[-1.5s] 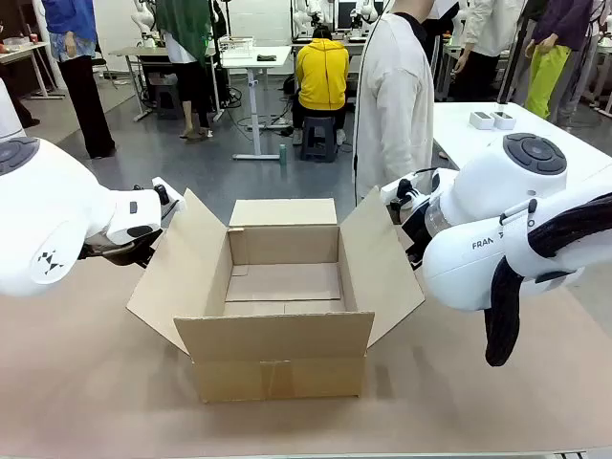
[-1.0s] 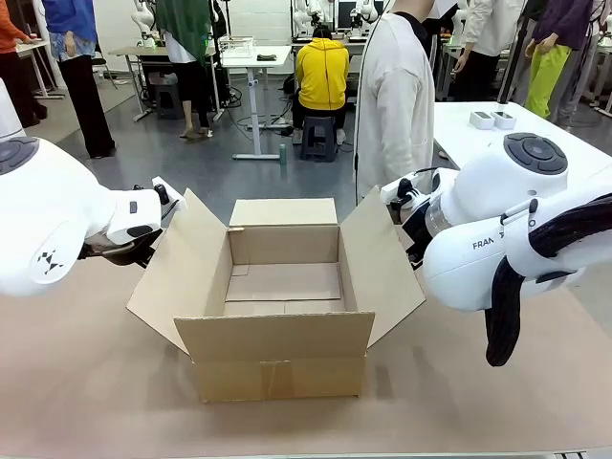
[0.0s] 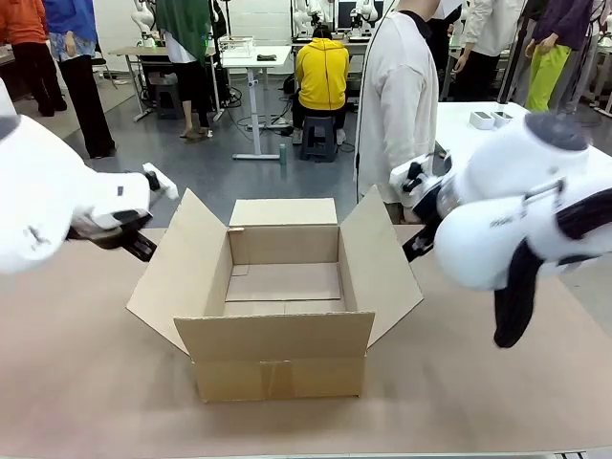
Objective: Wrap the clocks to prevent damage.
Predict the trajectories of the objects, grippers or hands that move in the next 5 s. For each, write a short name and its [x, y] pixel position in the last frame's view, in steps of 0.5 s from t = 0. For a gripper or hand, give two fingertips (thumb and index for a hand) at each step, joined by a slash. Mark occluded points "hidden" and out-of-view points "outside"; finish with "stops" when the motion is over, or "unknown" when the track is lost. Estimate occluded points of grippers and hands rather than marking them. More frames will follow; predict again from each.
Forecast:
clear bubble wrap: [512, 150] [512, 150] [512, 150] [512, 150] [512, 150] [512, 150] [512, 150] [523, 141] [524, 143] [516, 154] [513, 154]
small white clock: [481, 120] [481, 120] [481, 120] [464, 111] [482, 119] [507, 141] [519, 150] hidden hidden [519, 150] hidden
small white clock: [503, 120] [503, 120] [503, 120] [503, 120] [522, 120] hidden [538, 148] hidden hidden [538, 148] hidden
hand on the left: outside outside [506, 120]/[516, 118] [509, 118]/[522, 119] [535, 120]/[548, 118] outside [604, 173]/[610, 175] outside outside [506, 172]/[514, 177] [518, 166]/[523, 175]
hand on the right: outside outside outside [454, 115]/[471, 106] [472, 122]/[484, 116] outside outside [542, 99]/[548, 105] [515, 112]/[520, 115] [469, 134]/[474, 130] [476, 135]/[483, 128]
robot's left gripper: [174, 274]/[144, 253] [90, 211]/[67, 187] [71, 189]/[47, 164] [78, 191]/[61, 169] [54, 156]/[75, 152] [23, 163]/[48, 156] [25, 160]/[31, 157] [27, 161]/[28, 160] [25, 162]/[25, 162] stops
robot's right gripper: [428, 244]/[395, 266] [508, 167]/[469, 193] [529, 149]/[485, 180] [528, 150]/[486, 179] [518, 143]/[496, 161] [525, 152]/[519, 164] [532, 162]/[531, 172] [531, 170]/[529, 178] [528, 177]/[528, 177] stops

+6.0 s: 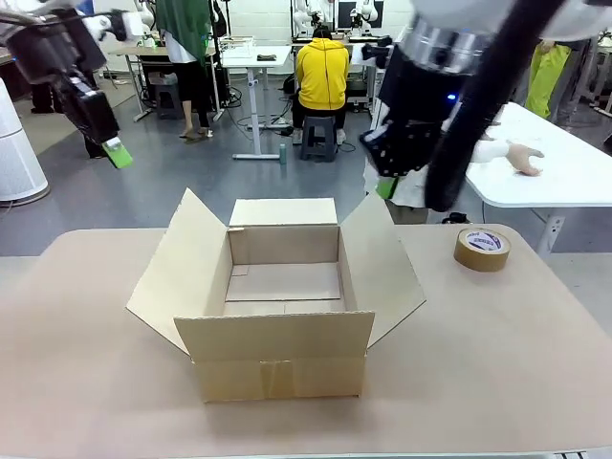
clear bubble wrap: [507, 153] [514, 151] [522, 149] [518, 149] [499, 150] hidden hidden hidden hidden [503, 125] hidden
hand on the left: [543, 155]/[540, 171] [540, 148]/[543, 160] [537, 141]/[545, 149] [525, 137]/[540, 144] [501, 139]/[523, 148] outside outside [491, 139]/[500, 142] [492, 134]/[505, 138] [495, 128]/[512, 134] outside
hand on the right: [491, 138]/[500, 123] [501, 135]/[512, 126] [511, 133]/[523, 129] [509, 132]/[521, 131] [491, 136]/[500, 130] outside outside [483, 140]/[498, 132] [483, 134]/[497, 127] [483, 126]/[496, 119] outside
robot's left gripper: [126, 165]/[126, 165] [143, 190]/[143, 190] [154, 196]/[153, 196] [153, 198]/[152, 198] [174, 211]/[174, 211] [179, 243]/[179, 243] [176, 264]/[176, 264] [189, 285]/[189, 285] stops
robot's right gripper: [383, 195]/[383, 195] [358, 212]/[357, 212] [356, 218]/[355, 218] [356, 218]/[355, 218] [365, 233]/[365, 233] [378, 259]/[378, 259] [394, 278]/[394, 278] [387, 289]/[386, 289] stops

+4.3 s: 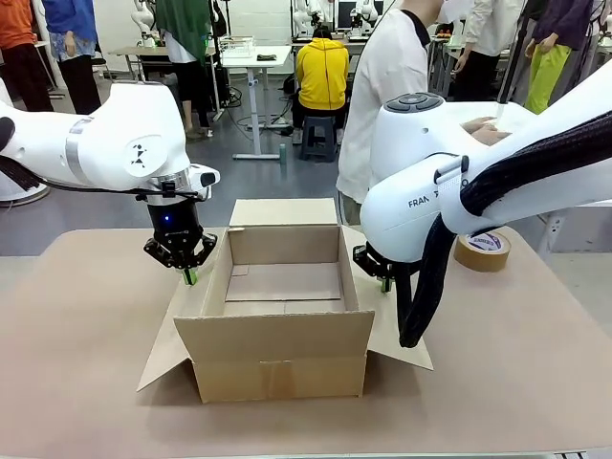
clear bubble wrap: [503, 125] hidden hidden [337, 160] [294, 169] [280, 234] [282, 282] [284, 286] [285, 285] [287, 283] [289, 282]
hand on the left: [495, 128]/[512, 134] outside outside [332, 140]/[320, 157] [283, 146]/[269, 164] [267, 199]/[245, 225] [271, 234]/[248, 259] [245, 214]/[237, 228] outside outside outside
hand on the right: [483, 126]/[496, 119] outside outside outside [292, 147]/[314, 165] [288, 198]/[318, 221] [288, 231]/[315, 255] [336, 213]/[345, 227] outside outside [337, 209]/[338, 222]
robot's left gripper: [192, 282]/[191, 282] [192, 282]/[191, 282] [192, 282]/[191, 282] [192, 282]/[191, 282] [192, 282]/[191, 282] [192, 282]/[191, 282] [191, 282]/[191, 282] [191, 282]/[191, 282] [172, 239]/[172, 239] [127, 220]/[127, 220] [107, 225]/[107, 225]
robot's right gripper: [386, 287]/[385, 287] [386, 287]/[385, 287] [386, 287]/[385, 287] [386, 287]/[385, 287] [386, 287]/[385, 287] [386, 287]/[385, 287] [386, 287]/[385, 287] [386, 287]/[385, 287] [406, 255]/[406, 256] [483, 223]/[483, 223] [490, 220]/[490, 220]

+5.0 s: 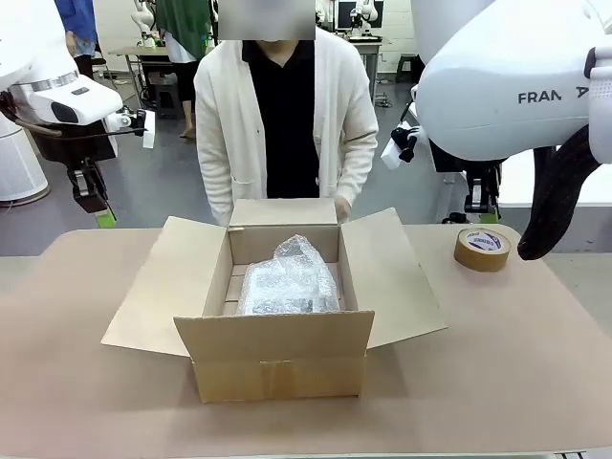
hand on the left: outside outside outside [272, 229]/[250, 246] [258, 273]/[229, 299] [267, 275]/[246, 300] [267, 278]/[247, 301] [266, 278]/[246, 301] stops
hand on the right: [337, 209]/[338, 222] outside outside [285, 224]/[294, 242] [287, 224]/[294, 242] [298, 204]/[294, 200] [343, 217]/[347, 229] outside outside outside outside
robot's left gripper: [107, 225]/[107, 225] [72, 241]/[72, 241] [79, 250]/[79, 250] stops
robot's right gripper: [490, 220]/[490, 220] [503, 243]/[503, 243] [506, 254]/[506, 254] [509, 255]/[509, 255] [509, 255]/[509, 255] [509, 255]/[509, 255] [509, 255]/[509, 255] [509, 255]/[509, 255] [509, 255]/[509, 255] [509, 255]/[509, 255] [493, 238]/[493, 238]

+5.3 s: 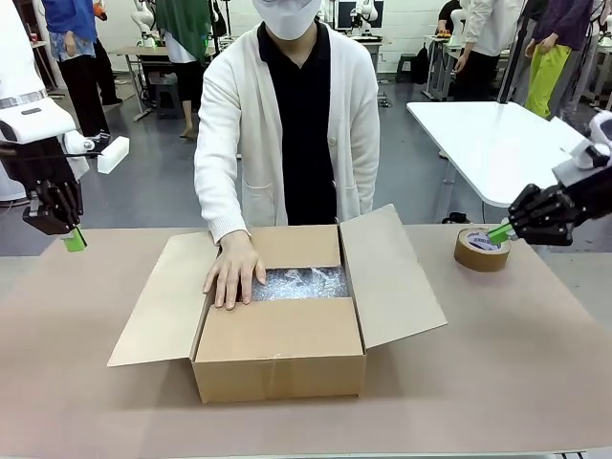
brown cardboard box: [278, 306] [278, 306] [278, 306] [278, 306] [278, 306] [272, 303] [251, 306] [249, 312] stops
hand on the left: [264, 283]/[246, 303] [264, 283]/[246, 303] [264, 283]/[246, 303] [264, 283]/[246, 303] [264, 283]/[246, 303] [264, 283]/[246, 303] [264, 283]/[246, 303] [263, 283]/[245, 302] [265, 267]/[249, 285] outside outside
robot's right gripper: [490, 239]/[490, 239] [479, 261]/[479, 261] [469, 270]/[469, 270] [447, 287]/[447, 287] [415, 271]/[415, 271] [384, 259]/[384, 259] [350, 262]/[350, 262] [332, 271]/[332, 272] stops

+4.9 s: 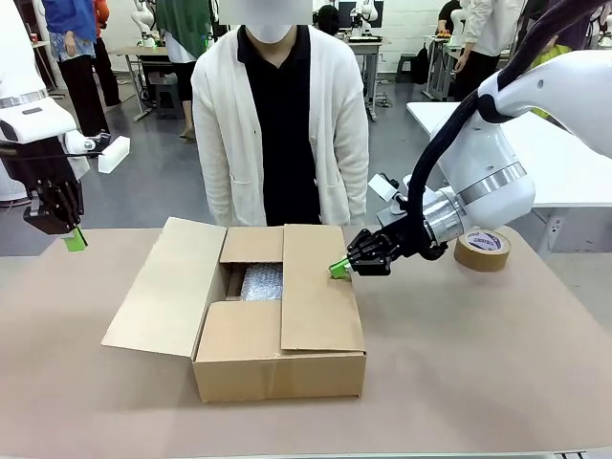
brown cardboard box: [247, 310] [247, 310] [247, 310] [247, 310] [247, 310] [247, 310] [247, 310] [250, 309] [267, 308] [278, 309] [280, 313]
robot's left gripper: [78, 250]/[78, 249] [78, 250]/[78, 249] [101, 244]/[101, 244] [98, 252]/[98, 252] [99, 250]/[99, 250] [108, 265]/[108, 265] [132, 289]/[132, 289] [162, 275]/[162, 275] [188, 257]/[188, 257] [227, 267]/[227, 267] [238, 288]/[238, 288]

